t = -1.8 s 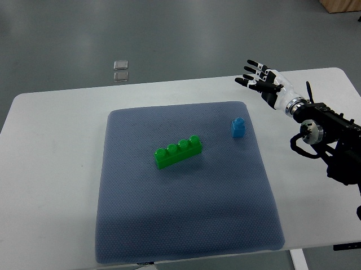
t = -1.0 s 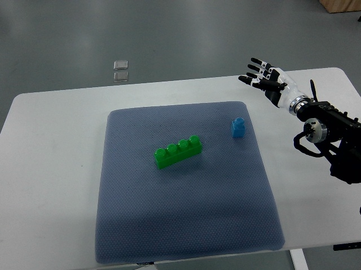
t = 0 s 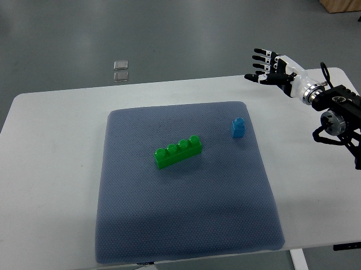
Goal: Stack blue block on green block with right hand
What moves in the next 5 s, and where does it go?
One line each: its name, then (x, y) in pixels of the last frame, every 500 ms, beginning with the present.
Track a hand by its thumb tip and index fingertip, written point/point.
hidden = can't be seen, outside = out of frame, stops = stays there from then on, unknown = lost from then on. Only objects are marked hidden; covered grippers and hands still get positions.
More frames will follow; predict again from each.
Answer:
right robot hand: (245, 76)/(256, 72) (243, 106)/(236, 71) (250, 112)/(231, 79) (254, 122)/(231, 94) (253, 129)/(230, 107) (249, 130)/(225, 111) (243, 134)/(222, 115) (248, 134)/(232, 119) (248, 135)/(234, 120) (244, 134)/(230, 123) (241, 132)/(229, 125)

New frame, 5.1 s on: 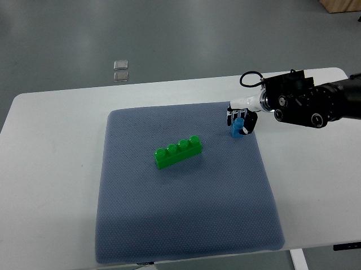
blue block: (238, 128) (239, 128) (238, 127) (237, 126) (220, 108) (195, 112) (187, 120) (184, 129) (182, 136) stops
right robot hand: (240, 132)/(229, 125) (241, 131)/(231, 124) (242, 130)/(231, 123) (241, 129)/(230, 122) (225, 112)/(213, 105) (200, 115)/(187, 109) (193, 123)/(179, 118) (190, 131)/(176, 127) (188, 138)/(173, 133) stops

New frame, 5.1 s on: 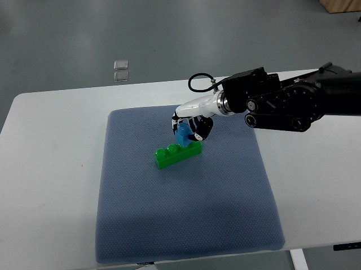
blue block: (184, 136) (185, 135) (187, 135) (188, 136) (189, 139) (193, 141) (189, 138) (187, 140) stops
right robot hand: (189, 137)/(175, 133) (190, 137)/(176, 133) (192, 137)/(177, 133) (193, 138)/(179, 134) (193, 142)/(179, 138) (201, 148)/(178, 136) (203, 147)/(176, 133) (204, 141)/(177, 125) (211, 123)/(191, 101) (220, 103)/(213, 83) (229, 87)/(235, 77)

